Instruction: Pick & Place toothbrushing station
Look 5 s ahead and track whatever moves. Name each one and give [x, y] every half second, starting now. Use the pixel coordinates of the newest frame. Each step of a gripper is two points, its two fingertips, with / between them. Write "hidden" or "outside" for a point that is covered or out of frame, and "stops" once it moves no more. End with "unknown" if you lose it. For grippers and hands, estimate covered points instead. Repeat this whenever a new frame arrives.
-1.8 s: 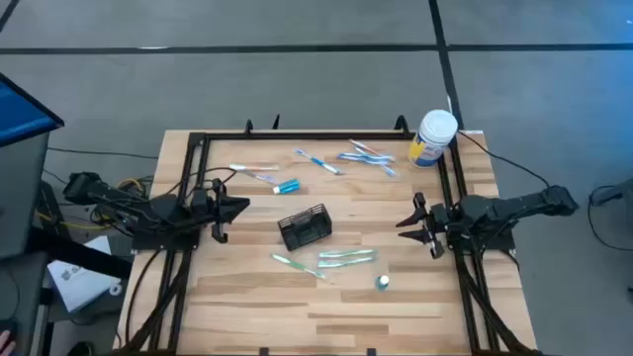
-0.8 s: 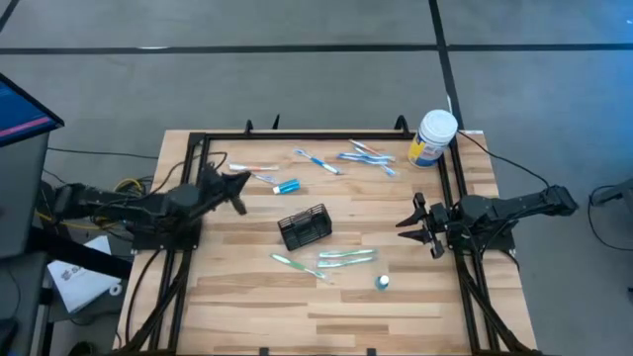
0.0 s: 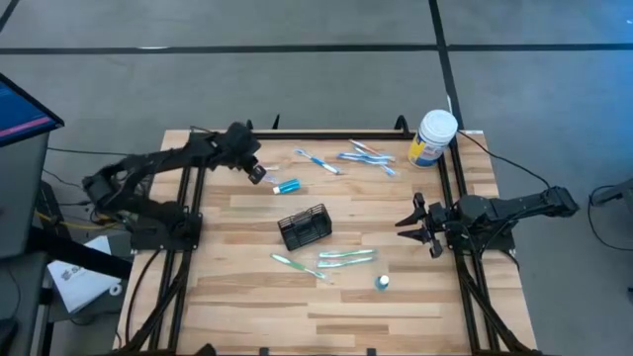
wrapped orange toothbrush: [254, 167] [254, 167] [254, 167] hidden [255, 171] [258, 164] [266, 160] [281, 164] [292, 176] [296, 190] [297, 203]
robot's left gripper: [258, 162]/[258, 162] [259, 161]/[262, 165] [260, 161]/[265, 169] [261, 166]/[265, 173] [264, 170]/[264, 170] [267, 162]/[267, 162] [273, 155]/[273, 155] [288, 162]/[288, 162] [302, 171]/[302, 171] [299, 192]/[299, 192] [293, 217]/[293, 217]

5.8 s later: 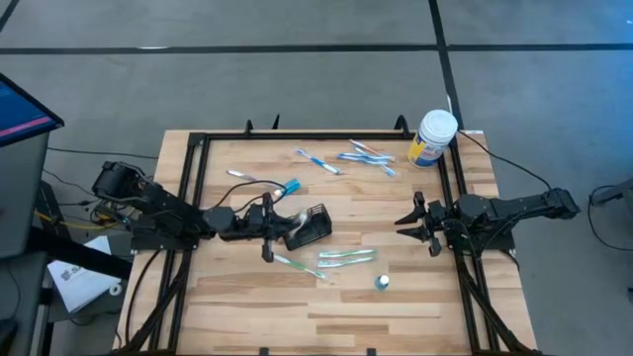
robot's left gripper: [300, 224]/[300, 224] [297, 230]/[297, 230] [301, 233]/[301, 233] [301, 235]/[301, 235] [301, 233]/[302, 236] [301, 229]/[301, 236] [296, 228]/[296, 235] [290, 243]/[290, 248] stops
robot's right gripper: [396, 231]/[394, 224] [396, 231]/[394, 224] [396, 231]/[394, 224] [396, 231]/[394, 225] [396, 231]/[394, 225] [396, 231]/[394, 225] [396, 231]/[394, 225] [396, 232]/[394, 225] [387, 239]/[386, 234] [366, 253]/[365, 249] [350, 263]/[349, 259]

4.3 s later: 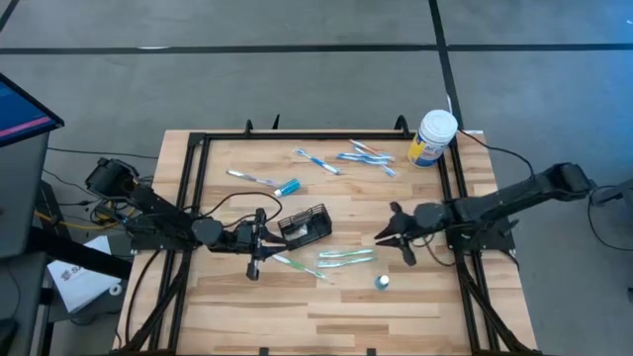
wrapped teal toothbrush: [346, 262] [346, 262] [346, 262] [346, 262] [346, 262] [346, 262] [346, 263] [346, 264] [346, 261] [344, 251] [342, 240]
robot's right gripper: [374, 244]/[373, 240] [356, 261]/[354, 256] [342, 266]/[340, 261] [342, 266]/[341, 261] [343, 268]/[342, 264] [343, 265]/[342, 260] [343, 266]/[342, 261] [343, 267]/[341, 263] [344, 264]/[344, 264] [343, 257]/[343, 257] [342, 238]/[342, 238]

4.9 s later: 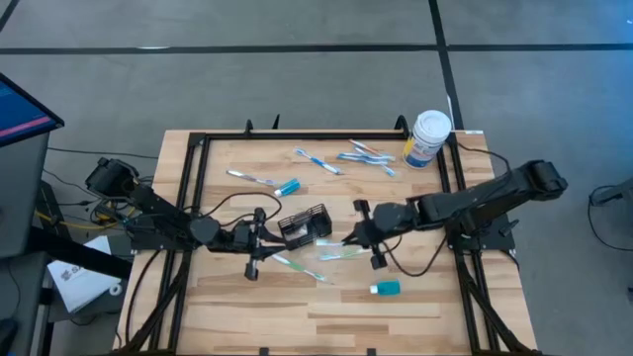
wrapped teal toothbrush: [343, 242] [338, 229] [332, 216] [330, 212] [328, 210] [327, 208] [324, 207] [320, 207] [308, 211] [302, 215] [299, 217]
robot's left gripper: [289, 243]/[289, 247] [294, 223]/[294, 227] [299, 215]/[298, 219] [311, 204]/[311, 209] [322, 200]/[323, 212] [326, 197]/[327, 210] [328, 203]/[328, 205] [326, 204]/[326, 204] [309, 209]/[309, 209] [303, 214]/[303, 215] [301, 214]/[301, 215]
robot's right gripper: [343, 242]/[343, 242] [336, 230]/[336, 230] [329, 216]/[329, 216] [328, 212]/[328, 212] [327, 211]/[327, 211] [327, 210]/[327, 210] [327, 208]/[327, 207] [327, 211]/[327, 206] stops

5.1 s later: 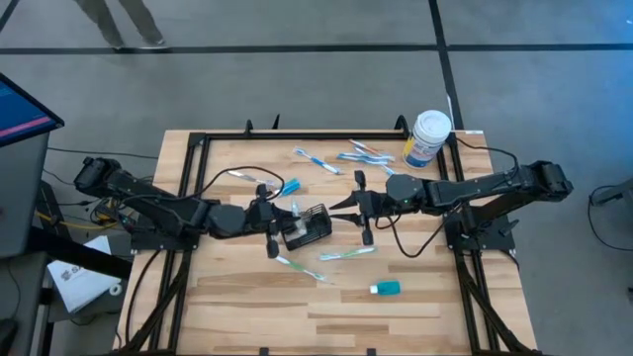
wrapped teal toothbrush: [299, 218] [292, 222] [288, 223] [285, 224] [285, 226] stops
robot's left gripper: [300, 215]/[300, 216] [295, 220]/[295, 220] [289, 220]/[289, 221] [286, 223]/[286, 223] [284, 224]/[284, 224] [284, 226]/[285, 226] [286, 228]/[287, 228] stops

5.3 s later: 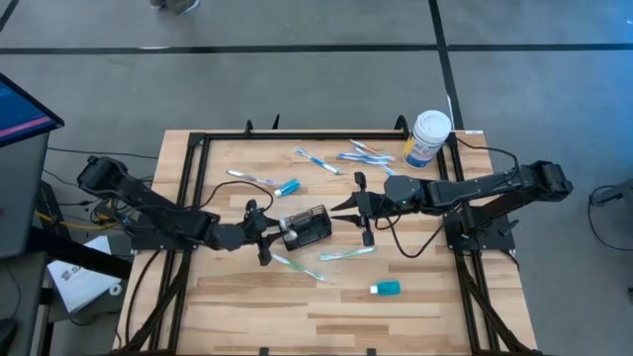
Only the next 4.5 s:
robot's left gripper: [285, 223]/[288, 231] [284, 220]/[286, 228] [281, 213]/[284, 224] [275, 206]/[279, 219] [276, 209]/[279, 221] stops
robot's right gripper: [331, 217]/[331, 212] [331, 217]/[331, 212] [331, 217]/[331, 212] [336, 223]/[336, 218] [355, 244]/[354, 239] [364, 248]/[363, 244] [369, 250]/[367, 243] [368, 254]/[366, 245] [369, 255]/[367, 246] [370, 252]/[369, 249]

